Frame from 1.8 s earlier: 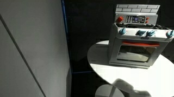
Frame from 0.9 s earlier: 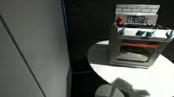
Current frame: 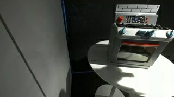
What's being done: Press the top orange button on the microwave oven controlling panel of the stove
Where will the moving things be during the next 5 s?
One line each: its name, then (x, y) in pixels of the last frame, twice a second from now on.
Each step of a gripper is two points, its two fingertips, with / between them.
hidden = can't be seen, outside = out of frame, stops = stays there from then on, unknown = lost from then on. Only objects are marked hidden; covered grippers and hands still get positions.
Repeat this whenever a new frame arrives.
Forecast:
black robot gripper: outside (169, 14)/(173, 16) (167, 15)/(173, 17) (167, 15)/(173, 18) (164, 15)/(173, 18) (160, 16)/(172, 18) (156, 16)/(170, 18) (153, 17)/(168, 18) (151, 18)/(165, 19) stops

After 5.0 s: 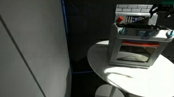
black robot gripper: (150, 18)/(165, 19) (150, 19)/(164, 19) (150, 20)/(164, 21) (149, 20)/(164, 21) (149, 20)/(163, 21) (148, 20)/(162, 21) (148, 20)/(162, 21) (148, 20)/(162, 21) (147, 20)/(161, 21) (147, 19)/(161, 20) (146, 18)/(160, 19)

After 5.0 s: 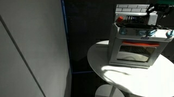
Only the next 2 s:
black robot gripper: (146, 18)/(160, 19) (149, 16)/(164, 17) (152, 14)/(168, 16) (165, 10)/(173, 12) outside

